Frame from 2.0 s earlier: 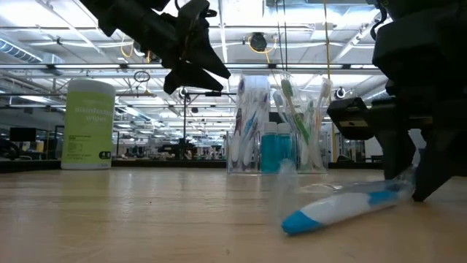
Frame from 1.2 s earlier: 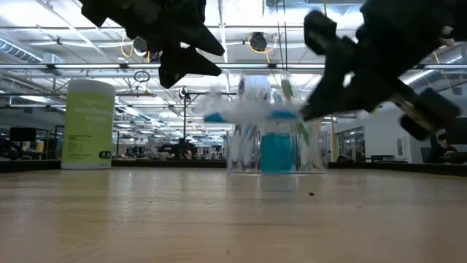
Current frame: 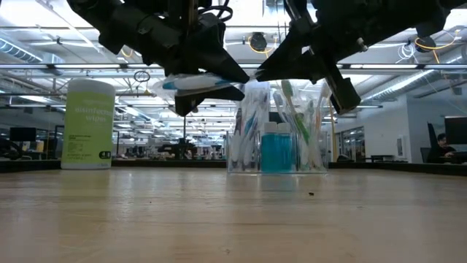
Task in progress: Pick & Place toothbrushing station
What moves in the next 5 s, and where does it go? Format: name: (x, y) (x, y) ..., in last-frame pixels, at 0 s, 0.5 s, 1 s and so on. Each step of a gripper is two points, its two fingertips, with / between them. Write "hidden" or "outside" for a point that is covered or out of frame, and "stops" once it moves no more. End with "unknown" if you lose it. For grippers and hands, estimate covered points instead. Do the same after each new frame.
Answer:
wrapped blue and white toothbrush: (213, 81) (219, 88) (227, 91) (238, 73) (242, 56) (245, 39) (243, 42) (243, 42) (251, 41) (286, 49) (315, 68)
robot's left gripper: (240, 96)/(243, 79) (241, 91)/(241, 90) (243, 98)/(244, 97) (256, 77)/(257, 75) (265, 47)/(265, 46) (266, 33)/(267, 32) (266, 34)/(267, 33) (266, 35)/(266, 34) (265, 40)/(266, 38) (263, 48)/(265, 42) (262, 51)/(264, 46)
robot's right gripper: (257, 76)/(256, 74) (259, 80)/(255, 72) (266, 53)/(262, 43) (282, 33)/(281, 36) (284, 30)/(281, 41) outside/(264, 16) (260, 3)/(258, 15) (258, 9)/(258, 11) (258, 20)/(258, 21) (293, 38)/(293, 39) (330, 51)/(330, 51)

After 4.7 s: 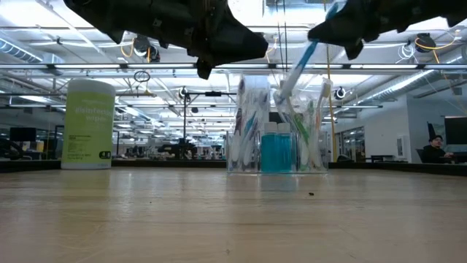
wrapped blue and white toothbrush: (306, 56) (321, 77) (325, 94) (314, 108) (316, 120) stops
clear organizer with toiletries: (277, 150) (277, 150) (277, 150) (277, 150) (288, 151) stops
robot's left gripper: (262, 50)/(264, 45) (262, 52)/(264, 47) (260, 61)/(262, 56) (260, 62)/(262, 57) (260, 62)/(262, 57) (260, 62)/(262, 57) (252, 62)/(253, 58) (211, 23)/(211, 23) (151, 0)/outside outside (103, 16)/(102, 16)
robot's right gripper: (308, 36)/(308, 37) (331, 52)/(331, 53) (328, 70)/(328, 70) (313, 85)/(313, 85) (310, 105)/(310, 106) (302, 100)/(304, 103) (310, 53)/(311, 60) (319, 26)/(317, 32) (343, 11)/(343, 11) (370, 11)/(370, 12) (390, 18)/(390, 18)

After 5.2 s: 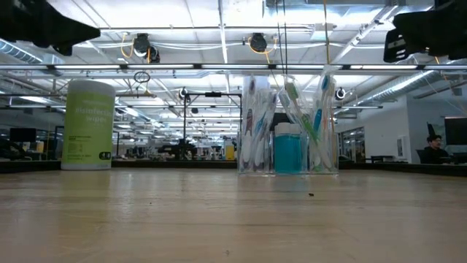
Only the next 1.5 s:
robot's left gripper: (101, 29)/(101, 29) (103, 39)/(102, 39) (102, 41)/(101, 41) (104, 54)/(104, 53)
robot's right gripper: (395, 17)/(395, 17) (406, 25)/(406, 25) (404, 40)/(404, 40) (381, 65)/(381, 65)

